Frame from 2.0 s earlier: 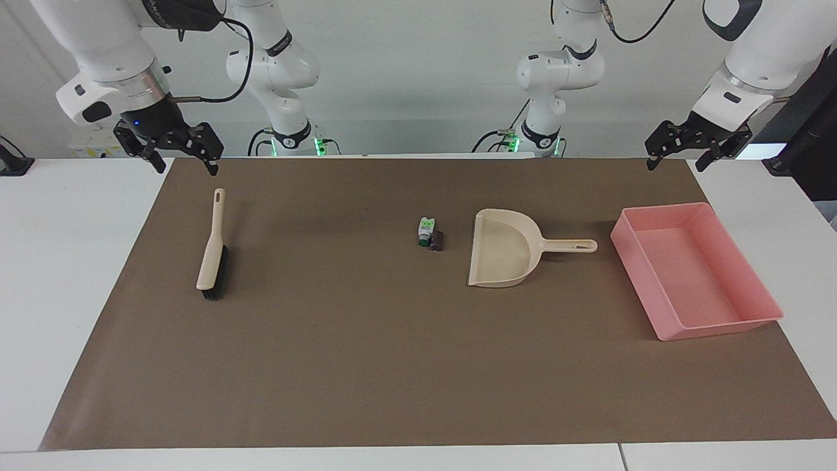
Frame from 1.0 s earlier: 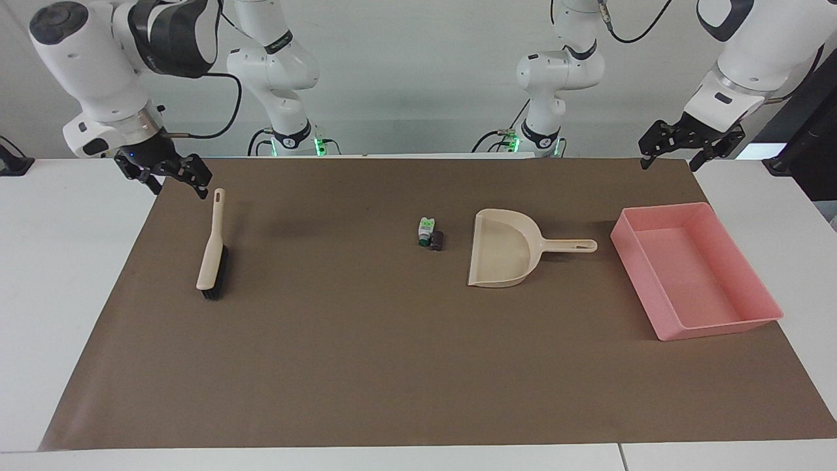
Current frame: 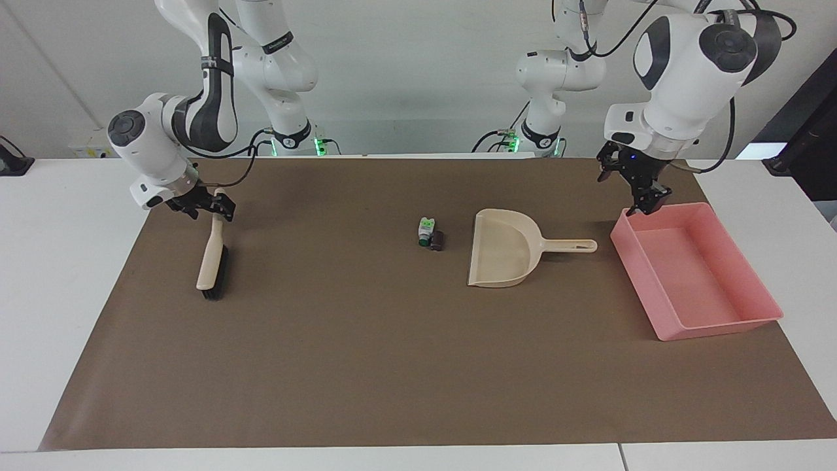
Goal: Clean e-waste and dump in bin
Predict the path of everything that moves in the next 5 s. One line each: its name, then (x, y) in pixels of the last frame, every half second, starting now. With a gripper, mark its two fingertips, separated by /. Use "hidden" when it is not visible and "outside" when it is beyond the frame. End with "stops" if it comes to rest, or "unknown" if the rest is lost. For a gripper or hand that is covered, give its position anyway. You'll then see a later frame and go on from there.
beige hand brush with black bristles: (213, 250) (213, 250) (209, 247) (237, 241) (311, 226) (366, 214) (396, 213) (424, 210) (466, 212) (471, 207) (429, 203)
green and grey push-button switch: (425, 232) (425, 232) (425, 232) (425, 232) (425, 232) (425, 232) (428, 231) (441, 230) (483, 236) (487, 240) (491, 241)
small black electronic component: (437, 241) (437, 241) (437, 241) (437, 241) (437, 241) (437, 241) (438, 241) (445, 244) (491, 263) (498, 267) (502, 270)
robot's left gripper: (606, 181)/(633, 212) (581, 208)/(597, 238) (567, 222)/(580, 248) (551, 231)/(560, 256) (550, 240)/(554, 252) (556, 236)/(560, 246) (543, 229)/(545, 238) (536, 233)/(538, 242) (536, 233)/(538, 242) (536, 234)/(538, 243) (537, 240)/(539, 250)
robot's right gripper: (197, 217)/(229, 219) (204, 219)/(226, 220) (214, 217)/(224, 218) (238, 207)/(248, 208) (313, 189)/(323, 191) (370, 181)/(379, 182) (395, 183)/(404, 184) (421, 178)/(430, 178) (466, 182)/(474, 181) (473, 178)/(482, 176) (439, 163)/(448, 163)

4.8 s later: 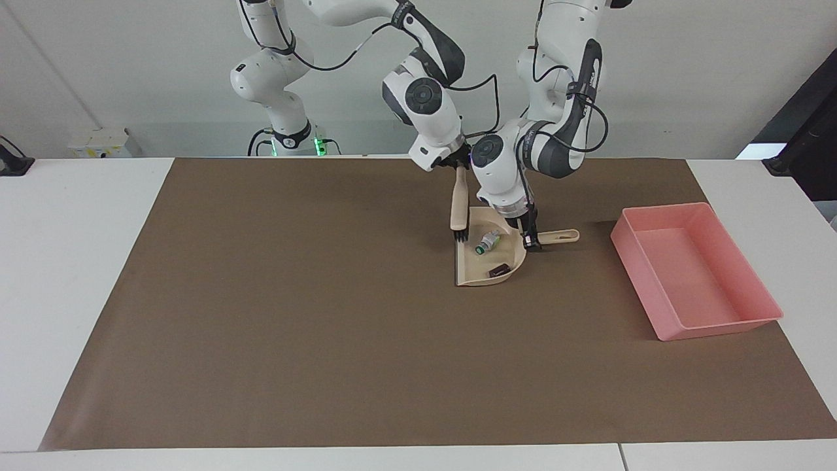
beige hand brush with black bristles: (460, 198) (368, 213) (276, 228) (215, 242) (209, 249) stops
beige dustpan: (498, 245) (509, 240) (595, 230) (675, 224) (728, 228) (739, 235) (734, 226) (710, 210) (642, 215) (564, 233) (515, 244)
green and grey push-button switch: (488, 242) (499, 238) (585, 229) (666, 223) (721, 226) (699, 247) (658, 272) (660, 279) stops
small black electronic component: (500, 271) (511, 268) (604, 261) (691, 255) (739, 254) (743, 255) (642, 237) stops
robot's left gripper: (537, 239)/(538, 249) (546, 237)/(548, 247) (631, 223)/(635, 234) (720, 213)/(728, 224) (785, 207)/(793, 219) (801, 207)/(809, 218) (786, 181)/(794, 193) (783, 157)/(792, 169) (695, 191)/(701, 202) (605, 224)/(608, 234) (544, 237)/(546, 247)
robot's right gripper: (458, 168)/(467, 167) (375, 175)/(385, 176) (257, 188)/(268, 189) (212, 209)/(223, 209) (214, 221)/(224, 221) (204, 222)/(223, 221) (172, 233)/(213, 231) (150, 192)/(197, 196) (151, 177)/(198, 183) (166, 177)/(214, 182) (161, 177)/(208, 182)

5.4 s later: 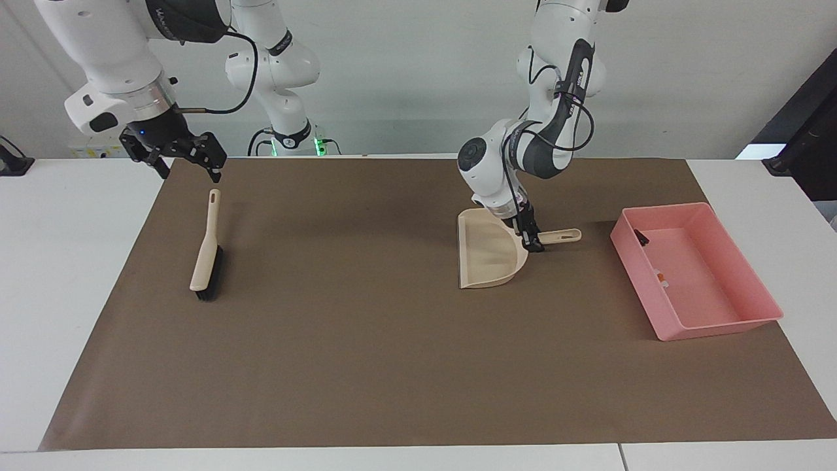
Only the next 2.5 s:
robot's left gripper: (539, 235)/(542, 249) (578, 203)/(612, 218) (629, 203)/(670, 203) (674, 171)/(721, 169) (670, 171)/(715, 167) (665, 173)/(709, 169)

